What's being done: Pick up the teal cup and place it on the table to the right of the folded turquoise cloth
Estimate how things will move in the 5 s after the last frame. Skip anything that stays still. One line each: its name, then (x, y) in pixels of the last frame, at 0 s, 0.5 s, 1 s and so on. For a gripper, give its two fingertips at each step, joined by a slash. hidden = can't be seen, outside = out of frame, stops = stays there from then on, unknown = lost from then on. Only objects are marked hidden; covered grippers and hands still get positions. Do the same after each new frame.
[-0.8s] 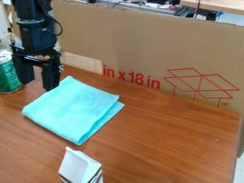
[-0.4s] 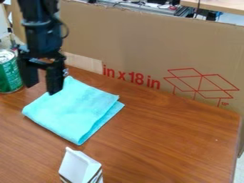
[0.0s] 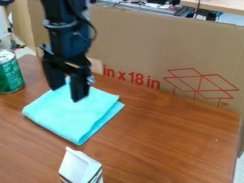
teal cup: hidden hidden hidden hidden hidden hidden (165, 182) (178, 136) (173, 127) (169, 119) (166, 114)
gripper: (58, 87)/(80, 99) (101, 105)/(122, 125) (127, 135)/(146, 165) (140, 161)/(158, 182) (151, 177)/(169, 182) (156, 182)/(170, 182) (156, 182)/(165, 182) (169, 131)/(178, 137) (164, 124)/(173, 129) (160, 117)/(167, 121) (157, 113)/(164, 116)

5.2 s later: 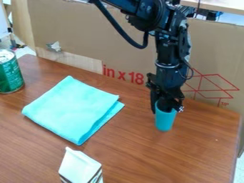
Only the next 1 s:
gripper: (156, 113)/(164, 117) (130, 108)/(143, 116) (103, 103)/(122, 116)

